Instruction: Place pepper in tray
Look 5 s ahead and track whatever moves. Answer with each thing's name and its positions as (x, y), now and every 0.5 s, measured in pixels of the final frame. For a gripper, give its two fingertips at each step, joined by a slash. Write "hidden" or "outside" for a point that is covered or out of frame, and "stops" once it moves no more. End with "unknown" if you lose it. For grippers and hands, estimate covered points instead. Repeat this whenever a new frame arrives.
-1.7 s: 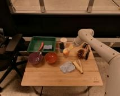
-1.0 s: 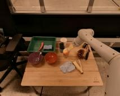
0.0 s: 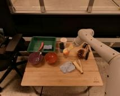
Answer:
robot's right gripper: (69, 50)/(77, 45) (69, 50)/(77, 45) (68, 48)/(76, 44) (63, 44)/(72, 42) (61, 43)/(71, 42) (55, 43)/(65, 41) (48, 42)/(58, 39) (46, 42)/(55, 39) (44, 40)/(53, 37) (40, 38)/(49, 34) (39, 38)/(49, 34)

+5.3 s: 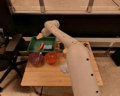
robot's right gripper: (39, 38)/(48, 34) (37, 37)/(47, 36) (37, 38)/(47, 37) (36, 39)/(45, 38) (36, 41)/(45, 40) (36, 41)/(45, 40) (37, 41)/(46, 40) (37, 44)/(46, 42) (37, 46)/(45, 43) (38, 46)/(44, 45) (41, 46)/(42, 46)

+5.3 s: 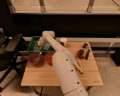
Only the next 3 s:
red chili pepper: (40, 45) (40, 39) (43, 34) (43, 35) (41, 39) (39, 42) (38, 44)
robot's right gripper: (41, 44)/(41, 44) (41, 38)/(42, 38) (44, 33)/(45, 33) (44, 35)/(45, 35) (41, 39)/(42, 39) (38, 42)/(41, 42) (35, 43)/(43, 42)

